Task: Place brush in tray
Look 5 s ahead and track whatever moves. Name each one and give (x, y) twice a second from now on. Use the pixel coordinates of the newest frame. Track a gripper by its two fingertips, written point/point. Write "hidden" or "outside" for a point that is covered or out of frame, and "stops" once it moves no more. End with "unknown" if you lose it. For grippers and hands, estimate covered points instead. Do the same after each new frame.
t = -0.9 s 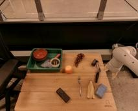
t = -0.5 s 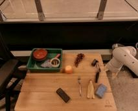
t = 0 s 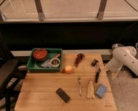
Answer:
black-handled brush: (97, 70) (97, 70) (97, 70) (97, 70) (97, 70) (97, 70) (96, 70) (97, 68) (100, 64) (99, 59) (93, 53)
robot's right gripper: (113, 79)/(101, 72) (113, 79)/(101, 72) (113, 79)/(101, 72) (112, 78)/(101, 72) (104, 77)/(93, 73) (100, 79)/(90, 76) (97, 78)/(93, 77) (98, 76)/(97, 76) (102, 68)/(101, 68) (101, 63)/(100, 63) (94, 58)/(93, 58)

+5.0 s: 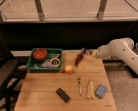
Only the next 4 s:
black-handled brush: (93, 53) (78, 53) (64, 54) (62, 54) (62, 52) (62, 49) (62, 52) (60, 57) (57, 60)
robot's right gripper: (94, 58)/(93, 58) (81, 57)/(80, 57) (68, 57)/(68, 57) (67, 57)/(66, 57) (67, 56)/(66, 56) (67, 52)/(66, 52) (69, 55)/(62, 55) (68, 56)/(59, 57) (67, 56)/(58, 57)

